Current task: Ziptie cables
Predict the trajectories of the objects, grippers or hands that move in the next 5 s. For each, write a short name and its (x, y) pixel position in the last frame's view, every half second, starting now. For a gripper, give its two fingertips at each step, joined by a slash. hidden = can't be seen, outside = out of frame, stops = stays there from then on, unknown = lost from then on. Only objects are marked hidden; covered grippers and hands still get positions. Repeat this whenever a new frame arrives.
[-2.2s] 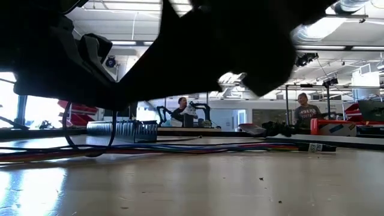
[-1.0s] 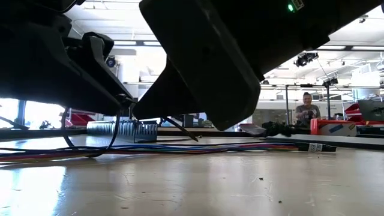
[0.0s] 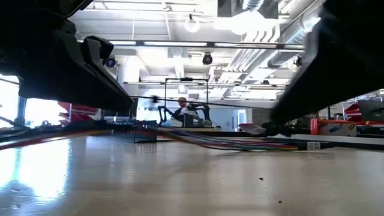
multicolored cable bundle: (159, 133) (156, 150) (156, 152) (156, 152) (156, 152) (156, 152) (156, 143) (156, 143) (155, 145) (155, 145) (153, 142)
black zip tie: (165, 104) (173, 126) (174, 127) (173, 126) (162, 125) (164, 126) (240, 149) (243, 137) (243, 136) (243, 134) (240, 136)
robot's left gripper: (119, 117)/(119, 117) (123, 123)/(119, 126) (131, 118)/(119, 124) (140, 110)/(127, 116) (144, 118)/(128, 126) (137, 120)/(136, 120) (120, 139)/(119, 140) (119, 140)/(118, 141) (119, 141)/(117, 142) (119, 140)/(117, 141) (106, 141)/(104, 142)
robot's right gripper: (293, 128)/(293, 128) (277, 99)/(277, 99) (152, 111)/(163, 107) (151, 116)/(154, 115) (143, 108)/(143, 108) (144, 113)/(144, 113) (233, 157)/(233, 157) (244, 108)/(245, 109) (132, 95)/(152, 101) (126, 134)/(137, 131) (163, 151)/(164, 151)

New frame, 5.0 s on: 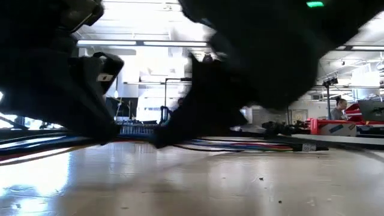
multicolored cable bundle: (153, 142) (151, 145) (148, 148) (147, 149) (147, 147) (147, 149) (147, 151) stops
black zip tie: (240, 136) (237, 135) (233, 134) (231, 131) (231, 122) (231, 122) (231, 124) (231, 126) (231, 128) (229, 132) (228, 136)
robot's left gripper: (106, 141)/(104, 142) (90, 155)/(88, 156) (92, 154)/(90, 155) (94, 143)/(92, 144) (100, 140)/(98, 142) (101, 143)/(81, 151) (100, 154)/(98, 155) (110, 149)/(95, 157) (93, 159)/(91, 160) (90, 160)/(89, 161) (84, 164)/(82, 165)
robot's right gripper: (163, 151)/(164, 151) (263, 128)/(263, 128) (169, 81)/(184, 88) (120, 140)/(140, 133) (125, 141)/(126, 141) (125, 141)/(125, 141) (125, 141)/(125, 141) (125, 141)/(125, 141) (167, 175)/(167, 175) (245, 158)/(245, 157) (101, 67)/(135, 82)

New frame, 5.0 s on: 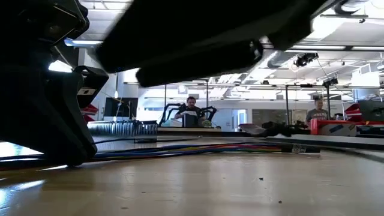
black zip tie: (228, 136) (228, 136) (228, 136) (228, 136) (228, 136) (228, 135) (226, 137) (217, 150) (212, 156) (221, 139) (207, 119)
robot's left gripper: (84, 164)/(82, 165) (86, 162)/(83, 163) (86, 161)/(83, 163) (85, 161)/(82, 163) (85, 161)/(82, 162) (86, 161)/(82, 162) (85, 160)/(82, 162) (78, 160)/(76, 161) (66, 165)/(66, 165) (68, 163)/(66, 164) (75, 152)/(54, 162)
robot's right gripper: (101, 67)/(135, 82) (54, 147)/(86, 143) (69, 125)/(96, 119) (79, 161)/(111, 150) (86, 159)/(98, 155) (74, 147)/(94, 141) (86, 147)/(87, 147) (96, 155)/(96, 155) (180, 164)/(180, 164) (182, 114)/(187, 113) (118, 96)/(146, 98)

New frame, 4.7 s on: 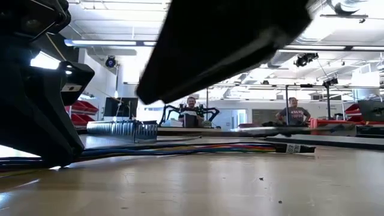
multicolored cable bundle: (143, 151) (143, 152) (144, 152) (149, 151) (155, 150) (163, 150) stops
black zip tie: (225, 133) (195, 111) (165, 89) (183, 103) (200, 117) (120, 65) (176, 123) (195, 139) stops
robot's left gripper: (72, 159)/(69, 161) (83, 114)/(52, 122) (65, 121)/(28, 127) outside outside outside (116, 74)/(113, 74) (188, 99)/(191, 99) (198, 126)/(203, 129) (188, 134)/(193, 137) (194, 137)/(194, 137)
robot's right gripper: (141, 96)/(159, 97) (91, 97)/(125, 98) (149, 93)/(169, 89) (265, 110)/(270, 101) (297, 154)/(295, 146) (301, 117)/(297, 112) (247, 42)/(246, 42) (244, 96)/(246, 98) (252, 109)/(253, 110) (257, 110)/(258, 112) (282, 78)/(280, 84)

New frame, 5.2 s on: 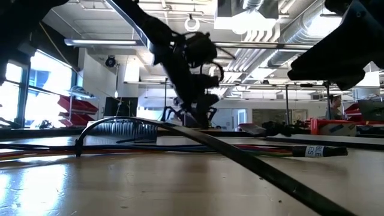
multicolored cable bundle: (165, 149) (165, 149) (165, 149) (165, 149) (165, 149) (165, 149) (165, 149) (166, 149) (168, 150) (171, 150) (175, 149)
black zip tie: (195, 136) (195, 136) (195, 136) (195, 136) (195, 137) (195, 137) (195, 137) (191, 139) (172, 148) (153, 158) (168, 157)
black zip tie: (161, 134) (200, 99) hidden hidden (202, 114) (219, 136) (270, 160) (271, 155) (277, 131) (282, 107) (294, 151)
robot's left gripper: (206, 127)/(206, 127) (234, 46)/(234, 46) outside (201, 23)/(201, 23) (181, 65)/(181, 65) (185, 117)/(186, 119) (183, 127)/(184, 129) (181, 134)/(182, 138) (181, 162)/(182, 168) (192, 154)/(192, 155) (201, 147)/(203, 153)
robot's right gripper: (290, 70)/(288, 76) (299, 11)/(297, 18) outside outside/(276, 9) (339, 191)/(246, 162) outside/(307, 213) (360, 119)/(328, 128) (381, 210)/(365, 198) outside outside outside

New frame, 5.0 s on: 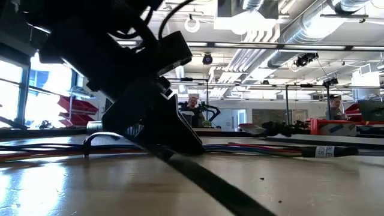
multicolored cable bundle: (175, 149) (176, 149) (182, 144) (186, 143) (187, 149) stops
black zip tie: (168, 157) (189, 156) (196, 154) (201, 153) (200, 158) (198, 165) (195, 173) (198, 169) (198, 168) (198, 168) (196, 156)
black zip tie: (294, 151) (294, 153) (264, 144) (246, 140) (271, 156) (275, 165) (279, 173) (123, 170) (123, 170) (122, 170) (140, 159)
robot's left gripper: (201, 147)/(203, 153) (204, 149)/(204, 150) (214, 128)/(214, 128) (212, 127)/(213, 129) (191, 97)/(192, 99) (159, 151)/(159, 151) (184, 148)/(184, 148) (197, 117)/(197, 117) (143, 54)/(143, 54) (118, 74)/(118, 74) (124, 64)/(124, 64)
robot's right gripper: outside outside (372, 164)/(372, 164) (289, 147)/(289, 147) (360, 171)/(360, 171) (346, 166)/(346, 166) (319, 170)/(321, 174) (239, 77)/(237, 93) (163, 104)/(160, 106) (130, 155)/(124, 144) (141, 167)/(141, 166)

